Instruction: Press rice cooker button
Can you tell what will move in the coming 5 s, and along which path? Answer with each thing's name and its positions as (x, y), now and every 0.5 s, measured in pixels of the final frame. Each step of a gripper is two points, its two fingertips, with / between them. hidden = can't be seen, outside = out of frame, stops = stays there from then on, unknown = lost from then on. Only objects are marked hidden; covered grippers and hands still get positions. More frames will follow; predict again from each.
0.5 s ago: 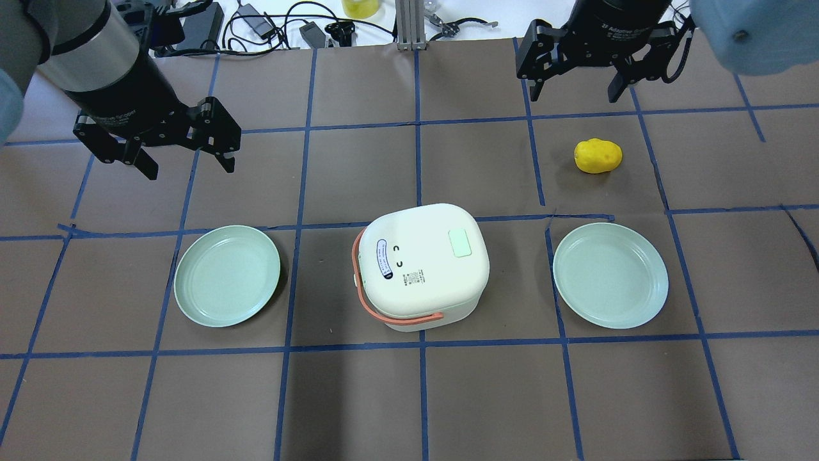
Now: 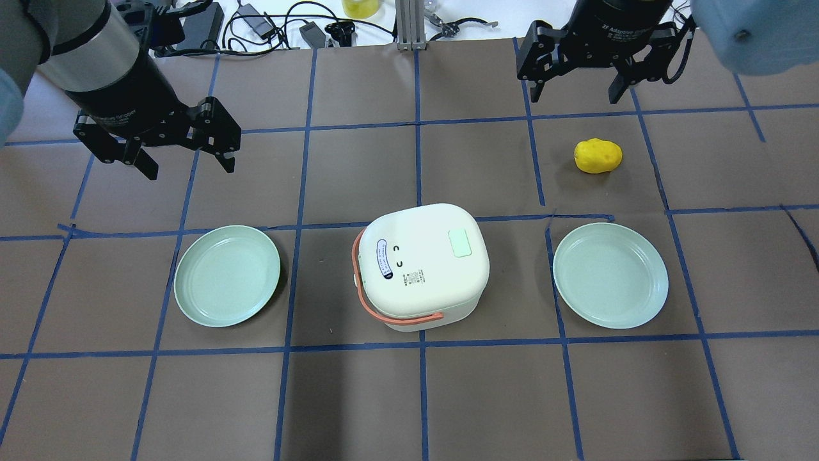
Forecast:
robot's right gripper: (537, 96)/(609, 97) (537, 96)/(609, 97) (537, 96)/(609, 97) (538, 101)/(597, 102) (535, 139)/(541, 139) (488, 203)/(488, 203) (467, 235)/(467, 235) (461, 246)/(461, 246) (461, 247)/(461, 247) (459, 237)/(470, 236) (479, 156)/(531, 150)

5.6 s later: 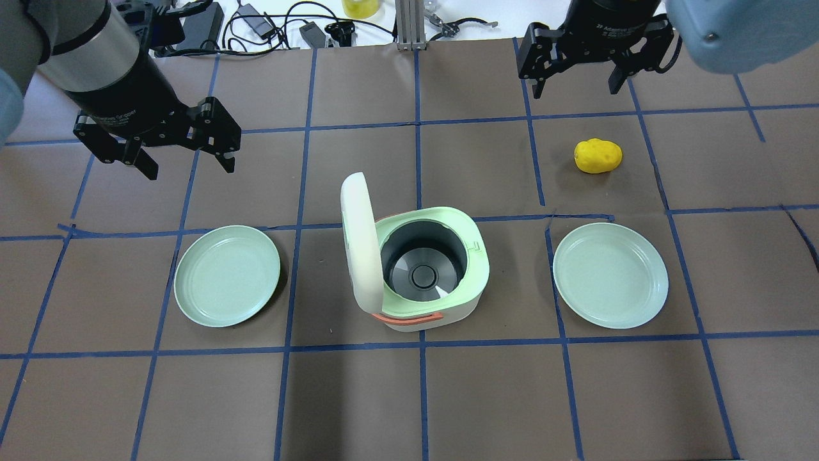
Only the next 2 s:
robot's right gripper: (538, 92)/(609, 88) (552, 76)/(623, 75) (556, 73)/(628, 72) (561, 88)/(635, 87) (562, 90)/(636, 89)

